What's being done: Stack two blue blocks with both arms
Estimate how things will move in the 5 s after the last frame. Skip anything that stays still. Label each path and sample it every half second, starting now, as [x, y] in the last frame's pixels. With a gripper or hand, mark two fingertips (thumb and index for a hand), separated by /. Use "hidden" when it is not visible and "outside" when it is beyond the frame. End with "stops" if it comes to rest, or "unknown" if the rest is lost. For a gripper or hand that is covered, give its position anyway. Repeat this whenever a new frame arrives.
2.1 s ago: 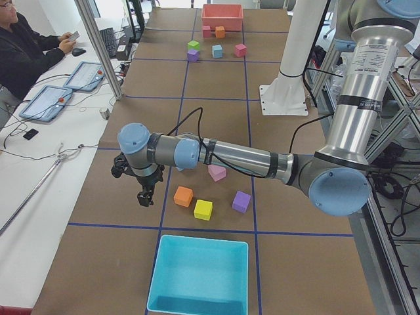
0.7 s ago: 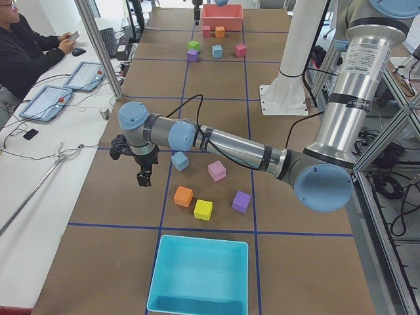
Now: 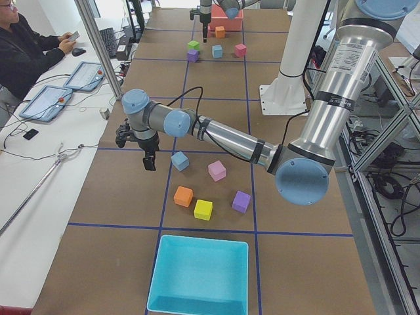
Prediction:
hand on the right: [68, 36]/[72, 34] [68, 36]/[72, 34] [68, 36]/[72, 34] [68, 36]/[72, 34] [68, 36]/[72, 34] [68, 36]/[72, 34] [71, 36]/[75, 35] [75, 36]/[80, 36] [79, 36]/[84, 37] stops
robot's left gripper: [153, 170]/[157, 152] [157, 164]/[159, 146] [160, 162]/[160, 145] [160, 162]/[161, 145] [160, 162]/[161, 145] [161, 162]/[162, 145] [164, 157]/[164, 141] [165, 158]/[164, 142] [166, 158]/[164, 143] [167, 161]/[165, 146] [170, 164]/[167, 150]
robot's right gripper: [205, 42]/[205, 36] [210, 48]/[210, 41] [214, 50]/[212, 43] [215, 52]/[214, 45] [216, 54]/[214, 47] [216, 55]/[214, 49] [215, 55]/[214, 51] [215, 55]/[214, 51] [215, 55]/[214, 51] [214, 54]/[213, 50] [210, 51]/[209, 47]

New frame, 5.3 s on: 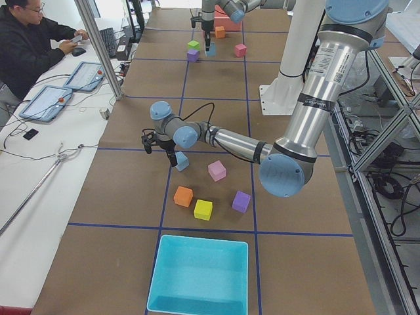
light blue block: [180, 161] [180, 161] [180, 161] [180, 161] [180, 160] [180, 156] [180, 153] [180, 149] [181, 145] [181, 139] [179, 126]
light blue block: [211, 49] [213, 57] [213, 63] [211, 69] [209, 76] [209, 82] [209, 88] [209, 93] stops
robot's left gripper: [174, 165]/[169, 151] [178, 166]/[172, 153] [179, 169]/[173, 155] [182, 167]/[175, 155] [181, 166]/[177, 157] [180, 161]/[177, 153] [179, 156]/[177, 147] [179, 155]/[177, 146] [179, 153]/[177, 144] [181, 143]/[179, 135] [177, 125]/[176, 117]
robot's right gripper: [207, 52]/[207, 48] [209, 60]/[209, 56] [210, 66]/[210, 62] [208, 70]/[209, 66] [204, 78]/[205, 73] [204, 90]/[205, 85] [206, 95]/[206, 90] [206, 95]/[206, 90] [205, 96]/[206, 88] [201, 90]/[203, 82] [194, 69]/[196, 62]

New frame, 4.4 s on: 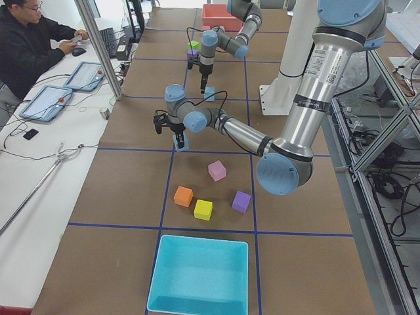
light blue block: [181, 142] [179, 131] [179, 113] [183, 97] [191, 88] [197, 86] [202, 84] [205, 85] [207, 85] stops
robot's left gripper: [180, 147]/[179, 138] [177, 131]/[176, 122] [176, 111]/[178, 103] [182, 95]/[184, 89] [192, 91]/[194, 85] [199, 88]/[201, 82] [200, 89]/[202, 83] [203, 89]/[204, 83] [205, 89]/[206, 83] [206, 89]/[208, 83] [207, 88]/[209, 78]
robot's right gripper: [202, 93]/[204, 85] [196, 75]/[198, 68] [190, 54]/[192, 48] [190, 43]/[191, 37] [192, 39]/[192, 33] stops

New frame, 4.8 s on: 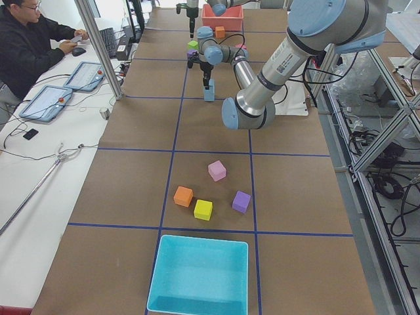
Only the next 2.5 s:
robot's left gripper: [207, 89]/[209, 80] [205, 87]/[208, 77] [188, 85]/[192, 74] [159, 105]/[167, 93] [136, 135]/[148, 121] [131, 165]/[145, 148]
robot's right gripper: [192, 38]/[192, 32] [191, 38]/[192, 32] [191, 38]/[191, 32] [189, 30]/[189, 24] [188, 15]/[191, 9] [197, 10]/[200, 4]

